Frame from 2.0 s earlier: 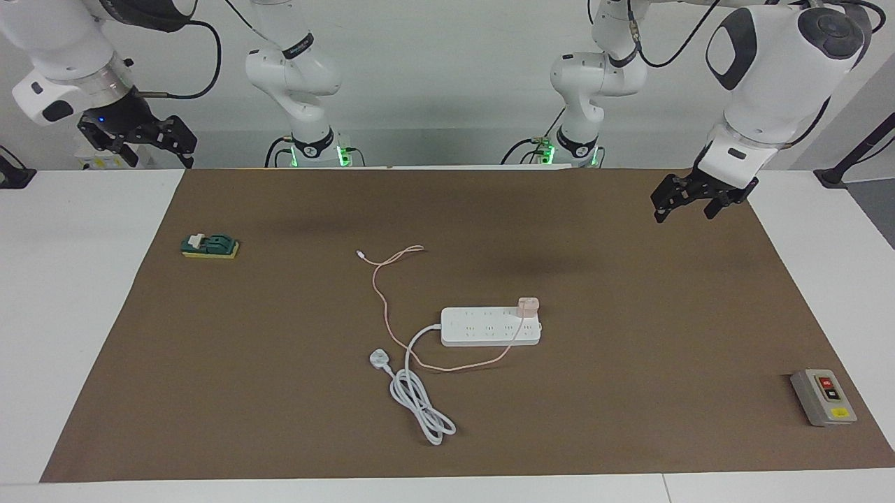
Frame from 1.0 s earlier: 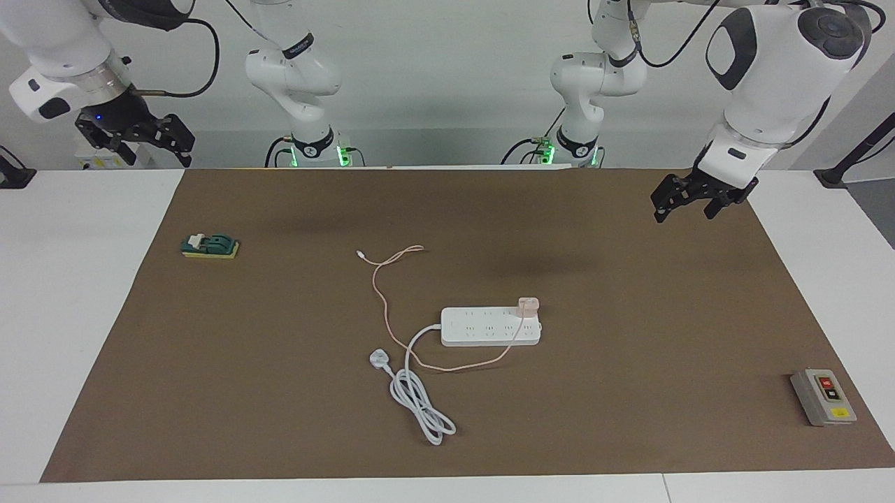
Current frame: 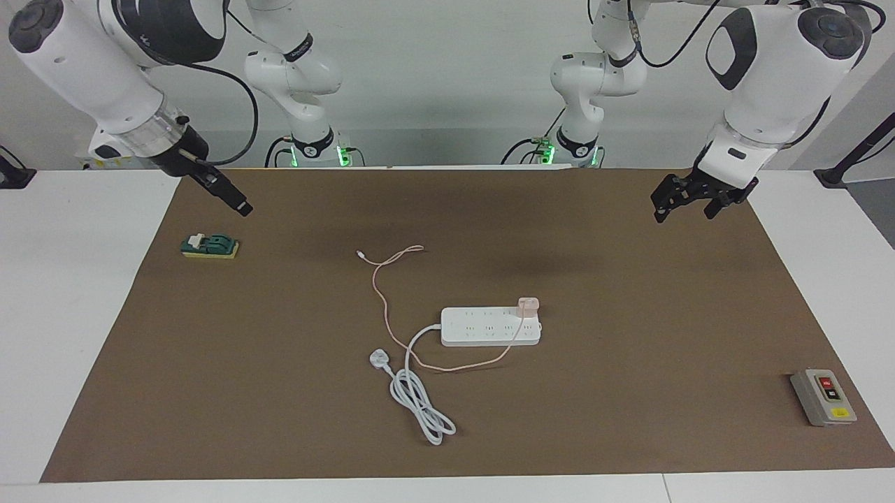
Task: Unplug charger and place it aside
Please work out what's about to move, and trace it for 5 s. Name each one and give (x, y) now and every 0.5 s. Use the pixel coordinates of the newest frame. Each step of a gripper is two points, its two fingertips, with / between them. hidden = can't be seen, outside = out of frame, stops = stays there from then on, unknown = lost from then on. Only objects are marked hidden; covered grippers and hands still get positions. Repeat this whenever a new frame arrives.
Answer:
robot's left gripper: (662, 218)/(708, 214) (662, 218)/(708, 214) (662, 219)/(708, 214) (663, 226)/(704, 214) (633, 244)/(653, 216) (604, 270)/(599, 234) (586, 293)/(571, 256) (554, 301)/(540, 265) (543, 316)/(529, 280) (542, 320)/(528, 285) (543, 325)/(529, 290)
robot's right gripper: (221, 190)/(248, 212) (301, 234)/(311, 266) (360, 263)/(361, 302) (408, 288)/(405, 327) (436, 281)/(438, 318) (448, 282)/(452, 318) (445, 291)/(449, 325) (444, 295)/(448, 329) (447, 302)/(452, 335) (449, 303)/(455, 337) (445, 308)/(450, 342)

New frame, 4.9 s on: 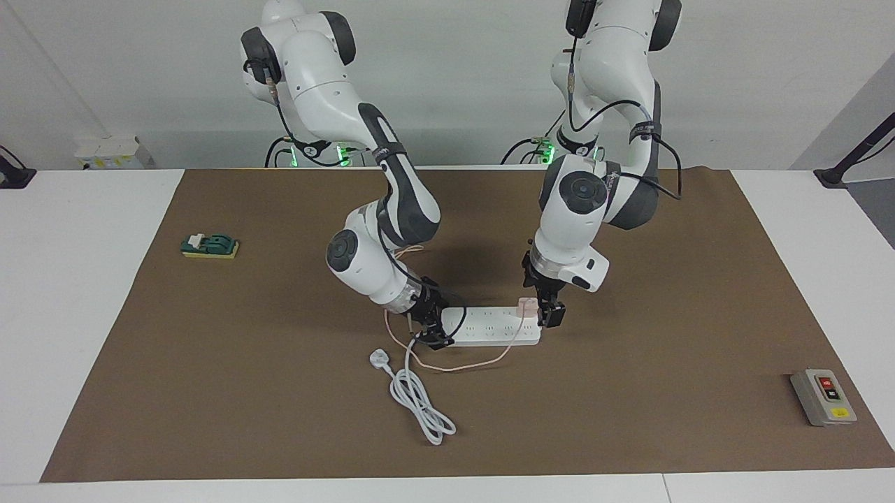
pink charger with cable: (529, 306) (529, 306) (529, 306) (529, 306) (529, 306) (529, 306) (528, 306) (528, 302) (533, 287) (562, 285) (619, 288)
robot's left gripper: (543, 324)/(529, 289) (542, 327)/(528, 292) (538, 325)/(525, 291) (527, 320)/(519, 295) (527, 316)/(523, 304) (527, 316)/(523, 304) (527, 316)/(523, 304) (528, 312)/(524, 300) (531, 288)/(528, 276) (560, 296)/(557, 283) (624, 300)/(622, 286)

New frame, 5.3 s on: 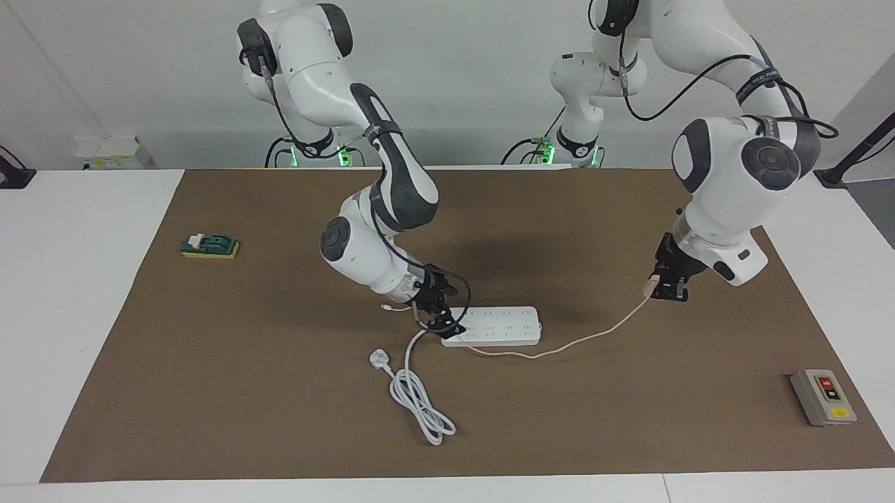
pink charger with cable: (654, 286) (709, 286) (717, 260) (664, 244) (636, 236) stops
robot's left gripper: (656, 296)/(655, 282) (706, 287)/(713, 277) (709, 256)/(723, 254) (654, 243)/(666, 244) (630, 233)/(639, 235) (624, 234)/(633, 236) (622, 238)/(636, 240) (647, 232)/(675, 233) (675, 232)/(706, 232) (708, 231)/(739, 227) (703, 220)/(735, 209)
robot's right gripper: (454, 296)/(461, 330) (424, 283)/(431, 319) (369, 273)/(374, 309) (303, 272)/(316, 303) (227, 267)/(262, 282) (186, 235)/(236, 233) (165, 183)/(218, 180) stops

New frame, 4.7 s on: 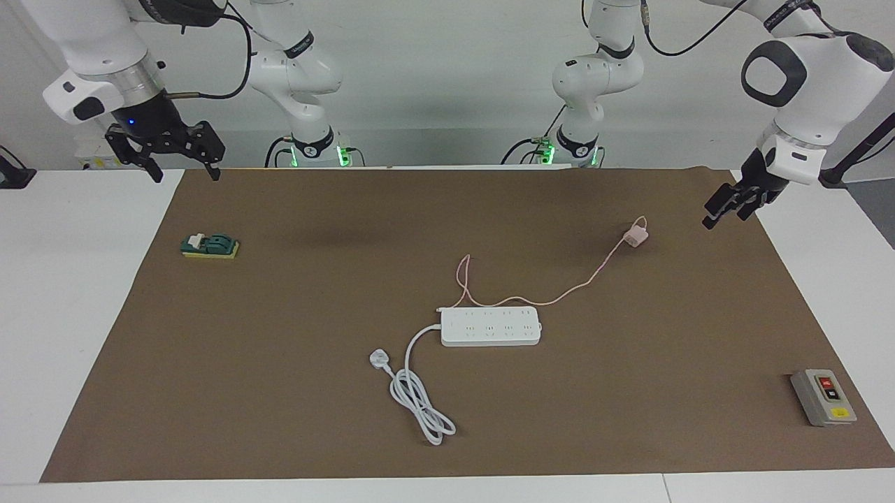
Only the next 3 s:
robot's left gripper: (710, 225)/(742, 218) (693, 217)/(727, 207) (692, 206)/(727, 196) (682, 197)/(721, 189) (666, 193)/(709, 189) stops

